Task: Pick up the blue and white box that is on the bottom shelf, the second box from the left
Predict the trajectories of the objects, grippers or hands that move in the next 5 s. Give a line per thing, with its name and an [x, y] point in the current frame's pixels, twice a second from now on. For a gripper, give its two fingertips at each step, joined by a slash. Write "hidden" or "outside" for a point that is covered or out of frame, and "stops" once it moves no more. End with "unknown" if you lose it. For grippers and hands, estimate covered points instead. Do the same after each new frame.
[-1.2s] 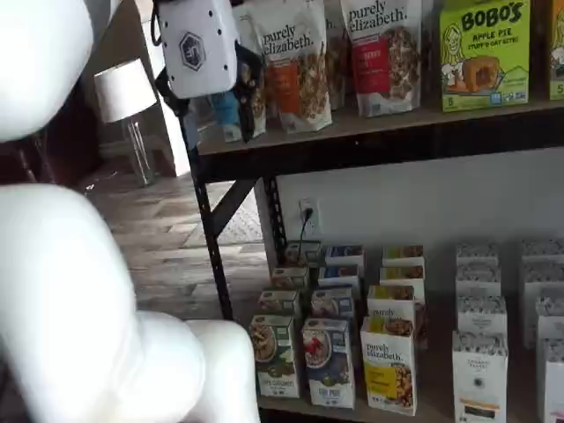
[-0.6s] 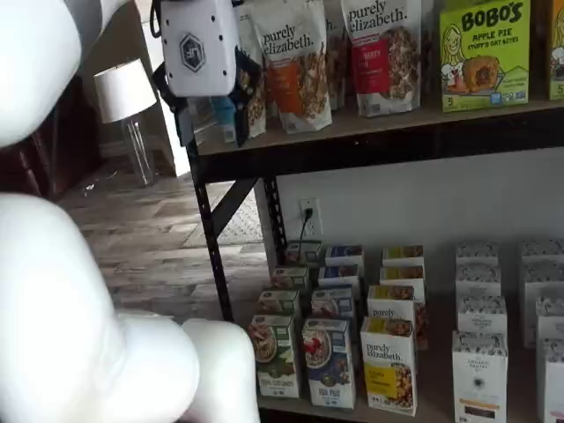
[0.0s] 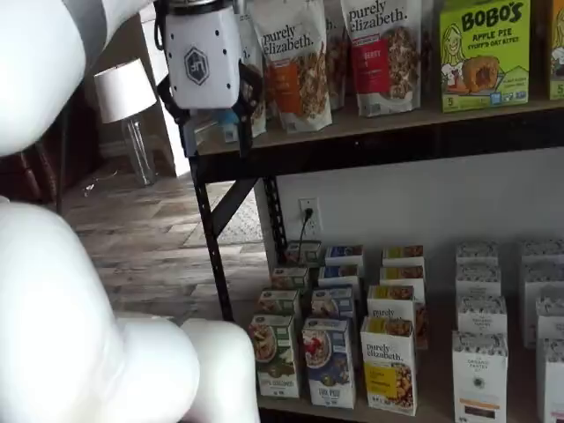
gripper: [191, 147]/[242, 148] [197, 159]/[247, 159] [202, 178]/[250, 178] [216, 201]/[262, 201] [234, 221]/[277, 220] [244, 239]/[285, 239] [255, 256]/[295, 256] [259, 272]/[298, 272] [266, 287]/[303, 287] [273, 303]/[309, 303] [277, 312]/[312, 312]

